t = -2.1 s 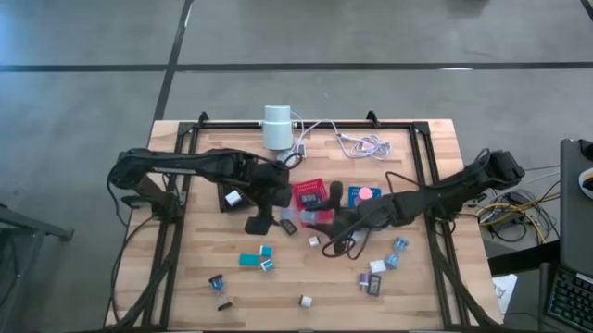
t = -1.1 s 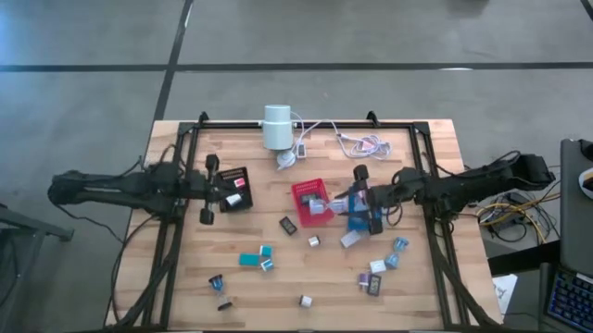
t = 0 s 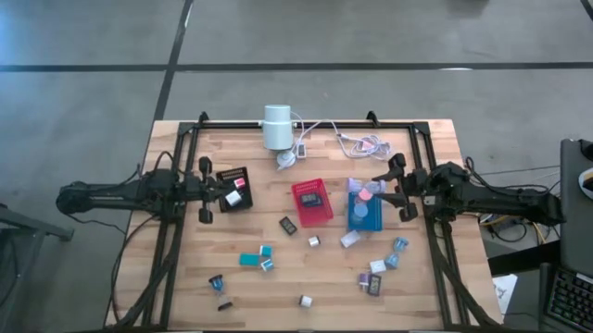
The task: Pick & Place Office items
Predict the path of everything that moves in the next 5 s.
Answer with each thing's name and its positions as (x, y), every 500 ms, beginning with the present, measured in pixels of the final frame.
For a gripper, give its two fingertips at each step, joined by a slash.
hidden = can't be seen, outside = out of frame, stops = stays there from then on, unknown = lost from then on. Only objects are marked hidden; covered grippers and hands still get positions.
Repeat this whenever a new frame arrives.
purple hourglass: (366, 186) (373, 187) (369, 181) (374, 158) (392, 170) hidden hidden hidden hidden hidden hidden
robot's right gripper: (376, 193)/(373, 180) (382, 194)/(380, 181) (377, 187)/(376, 176) (379, 165)/(381, 155) (393, 173)/(398, 165) (386, 188)/(391, 180) (377, 195)/(382, 187) (373, 199)/(377, 190) (372, 201)/(377, 192) (371, 203)/(375, 194) (366, 200)/(370, 189)

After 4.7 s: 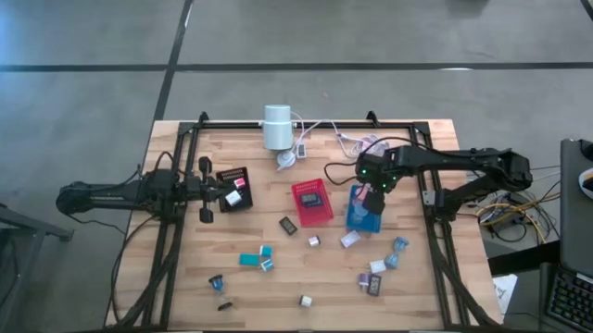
robot's right gripper: (368, 200)/(372, 190) (368, 201)/(372, 189) (357, 187)/(359, 173) (351, 187)/(350, 181) (362, 196)/(362, 196) (365, 198)/(365, 198) (375, 197)/(375, 197) (374, 198)/(374, 198) (371, 199)/(371, 199) (365, 191)/(365, 191) (366, 194)/(366, 194)

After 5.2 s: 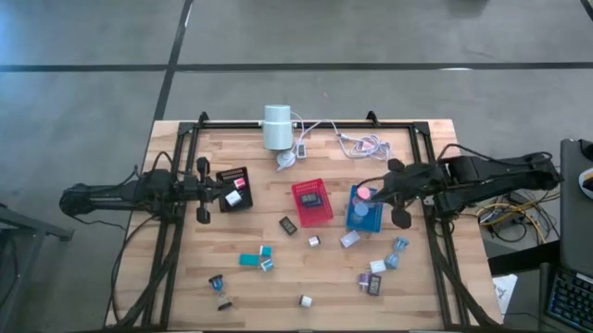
robot's right gripper: (372, 200)/(372, 200) (389, 213)/(389, 213) (397, 232)/(397, 229) (395, 245)/(394, 233) (372, 251)/(367, 235) (351, 253)/(343, 240) (350, 250)/(342, 238) (348, 248)/(340, 237) (349, 249)/(342, 237) (348, 248)/(343, 241) (341, 250)/(337, 243)

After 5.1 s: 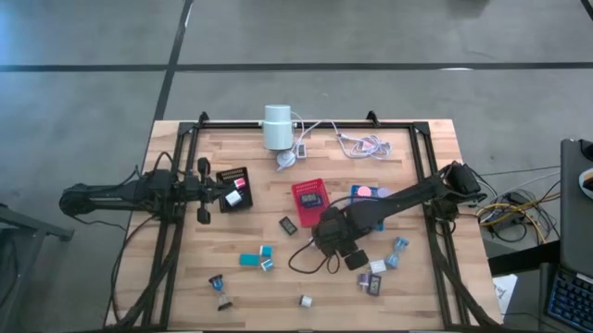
white rectangular stamp: hidden (349, 205) (362, 201) (373, 199) (378, 200) (376, 201) (374, 202) (372, 199) (357, 195) (339, 197) hidden
robot's right gripper: (338, 250)/(334, 243) (333, 231)/(329, 222) (365, 201)/(364, 191) (374, 205)/(373, 196) (381, 204)/(380, 195) (379, 205)/(378, 196) (377, 206)/(376, 197) (375, 205)/(374, 196) (359, 200)/(360, 190) (316, 203)/(317, 193) (305, 213)/(304, 205)

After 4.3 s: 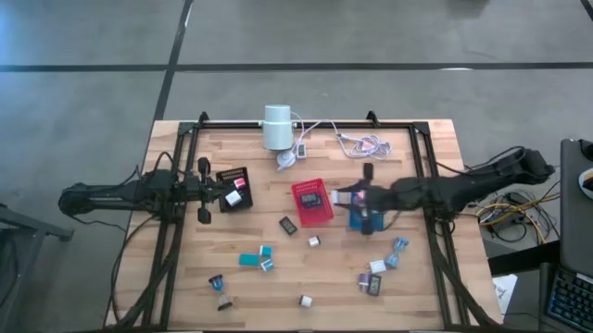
white rectangular stamp: (339, 197) hidden hidden hidden hidden hidden (312, 211) stops
robot's right gripper: (334, 202)/(335, 193) (305, 210)/(305, 202) (307, 214)/(306, 206) (308, 210)/(307, 203) (308, 214)/(306, 203) (298, 213)/(296, 206) (353, 195)/(353, 195) (382, 191)/(382, 191) (386, 196)/(386, 196) stops

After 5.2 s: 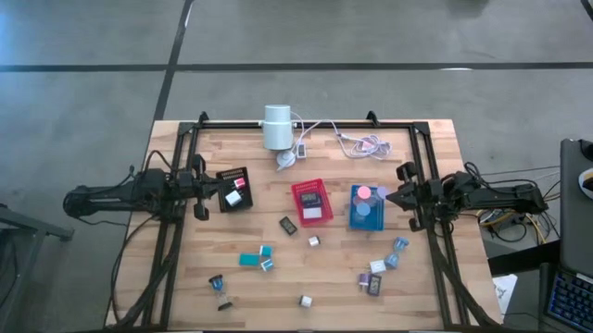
small teal stamp: (265, 251) (265, 251) (265, 251) (265, 251) (265, 251) (265, 251) (265, 251) (265, 251) (265, 251) (265, 252) (261, 236)
robot's left gripper: (230, 182)/(230, 182) (230, 182)/(230, 182) (234, 186)/(234, 186) (229, 180)/(229, 181) (247, 188)/(247, 188) (260, 214)/(260, 219) (271, 239)/(269, 255) (268, 241)/(265, 257) (268, 242)/(265, 258) (268, 251)/(266, 257) (269, 243)/(268, 249)

